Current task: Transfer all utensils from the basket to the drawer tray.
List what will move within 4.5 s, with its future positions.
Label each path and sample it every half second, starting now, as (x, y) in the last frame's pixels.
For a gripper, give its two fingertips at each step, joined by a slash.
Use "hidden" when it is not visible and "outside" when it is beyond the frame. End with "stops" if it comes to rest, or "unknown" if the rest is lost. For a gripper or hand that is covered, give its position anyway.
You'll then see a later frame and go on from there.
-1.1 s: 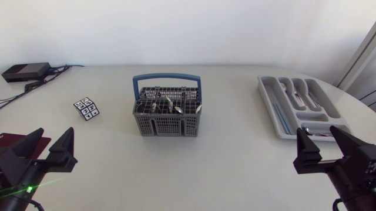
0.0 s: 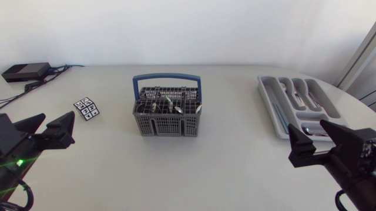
metal spoon: (142, 113) (142, 113) (142, 113) hidden hidden hidden (129, 81) (157, 97) (187, 117) (197, 123)
robot's left gripper: (45, 113)/(77, 111) (81, 105)/(110, 113) (115, 97)/(137, 110) (132, 100)/(146, 111) (138, 102)/(143, 106) (140, 102)/(140, 102) (131, 81)/(131, 81) (145, 68)/(146, 68) (186, 101)/(186, 101) (192, 105)/(192, 105)
robot's right gripper: (286, 126)/(320, 122) (266, 122)/(296, 115) (241, 136)/(263, 124) (237, 137)/(258, 124) (235, 138)/(255, 124) (234, 138)/(255, 124) (233, 138)/(253, 123) (226, 133)/(247, 113) (200, 127)/(220, 106) (193, 126)/(205, 112)

